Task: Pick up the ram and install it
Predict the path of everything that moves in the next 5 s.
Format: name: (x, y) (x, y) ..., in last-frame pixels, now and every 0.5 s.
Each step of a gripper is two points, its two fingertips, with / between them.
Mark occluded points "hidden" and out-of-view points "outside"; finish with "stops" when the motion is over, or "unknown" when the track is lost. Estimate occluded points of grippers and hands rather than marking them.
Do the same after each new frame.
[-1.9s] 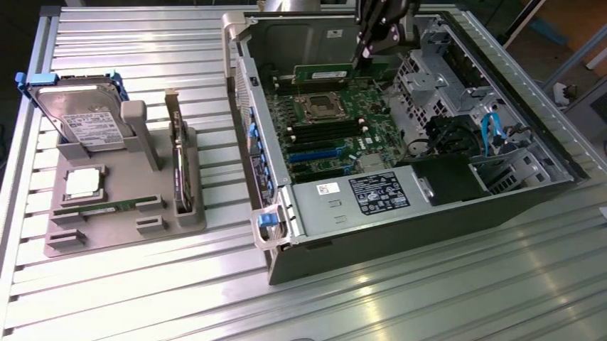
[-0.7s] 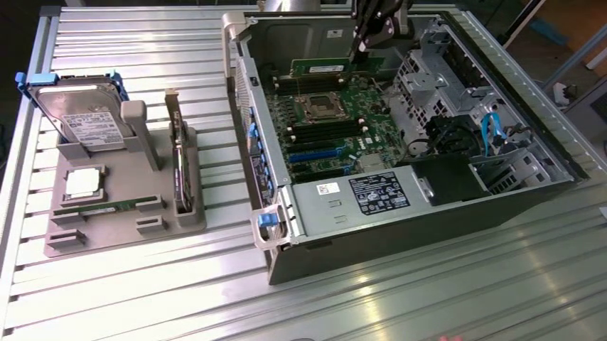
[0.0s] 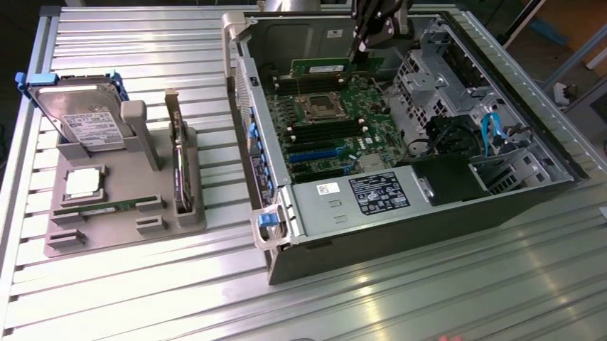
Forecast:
green RAM stick: (337, 66) (336, 69) (337, 71) (339, 73) (342, 75) (345, 78) (347, 80) (348, 82) (349, 85) (350, 89) (349, 94)
gripper: (357, 55)/(357, 56) (356, 57)/(357, 58) (356, 60)/(356, 61) (355, 64)/(356, 65) (360, 65)/(361, 66) (364, 66)/(364, 67) (365, 69)/(366, 70) (367, 71)/(367, 72) (368, 74)/(368, 75) (368, 77)/(369, 78) (368, 83)/(368, 83)

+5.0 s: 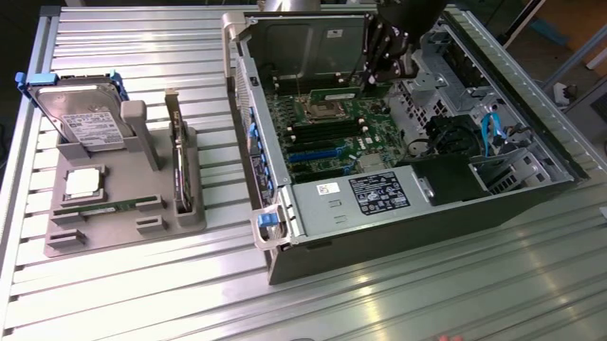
green RAM stick: (349, 94) (349, 97) (348, 99) (347, 101) (346, 106) (344, 112) (343, 113) (342, 113) stops
gripper: (368, 83)/(368, 83) (367, 86)/(367, 87) (366, 89)/(366, 90) (365, 91)/(365, 92) (363, 95)/(364, 96) (361, 100)/(362, 101) (360, 103)/(361, 104) (360, 104)/(360, 105) (358, 103)/(359, 104) stops

